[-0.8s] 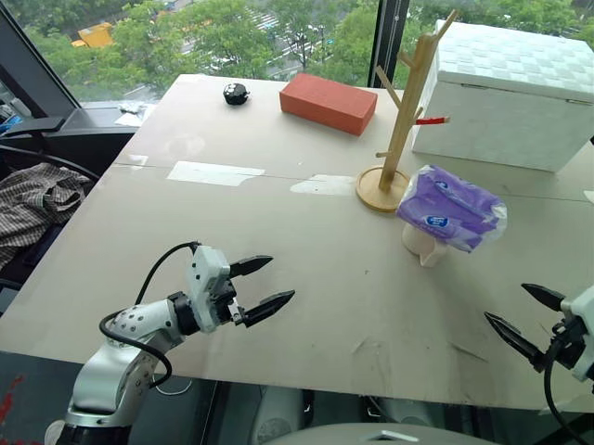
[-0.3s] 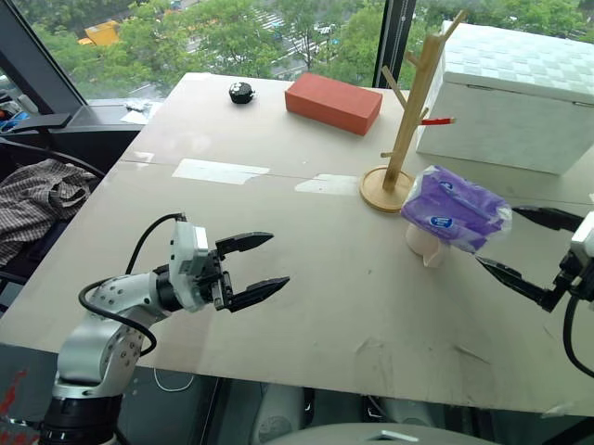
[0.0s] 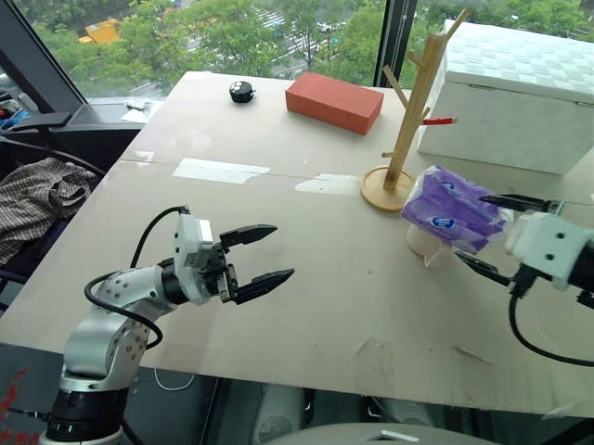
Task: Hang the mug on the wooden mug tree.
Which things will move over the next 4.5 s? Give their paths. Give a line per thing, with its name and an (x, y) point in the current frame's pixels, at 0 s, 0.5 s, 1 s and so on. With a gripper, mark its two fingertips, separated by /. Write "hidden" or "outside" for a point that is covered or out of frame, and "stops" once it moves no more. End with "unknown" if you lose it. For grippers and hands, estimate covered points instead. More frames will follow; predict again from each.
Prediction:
purple tissue pack: (456, 209) (456, 202) (471, 203) (506, 212) (534, 219) stops
pale pink mug: (437, 228) (437, 228) (437, 228) (437, 228) (437, 228) (438, 226) (443, 222) (448, 225) (440, 196) (448, 144)
left gripper: (278, 227)/(295, 270) (283, 232)/(299, 278) (291, 228)/(307, 277) (305, 215)/(322, 266) (317, 205)/(335, 258) (318, 221)/(332, 277) (311, 238)/(323, 295) (301, 240)/(314, 296) (280, 229)/(301, 278) (257, 228)/(285, 274)
right gripper: (479, 198)/(455, 252) (461, 212)/(449, 232) (463, 221)/(452, 231) (486, 233)/(465, 251) (488, 247)/(458, 270) (448, 252)/(425, 264) (456, 239)/(446, 244) (472, 231)/(466, 235) (471, 200)/(466, 203) (480, 143)/(476, 147)

